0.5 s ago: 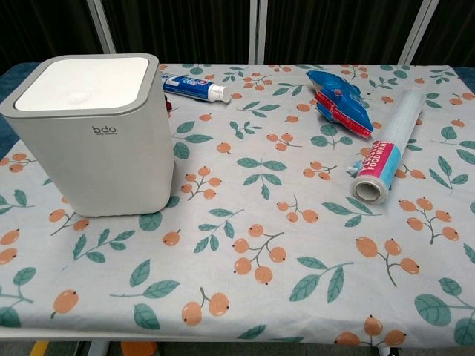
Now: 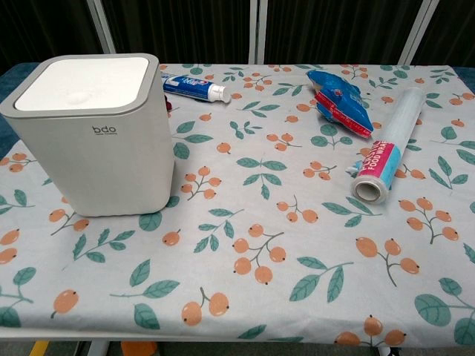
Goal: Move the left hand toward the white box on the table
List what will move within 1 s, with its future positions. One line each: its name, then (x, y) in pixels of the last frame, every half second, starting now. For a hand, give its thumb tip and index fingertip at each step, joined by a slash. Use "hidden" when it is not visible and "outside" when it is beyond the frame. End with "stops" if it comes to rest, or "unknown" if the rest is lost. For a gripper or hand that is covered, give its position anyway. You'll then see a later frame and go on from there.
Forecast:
left black robot hand: outside (0, 119)/(21, 43) (15, 175)/(85, 90)

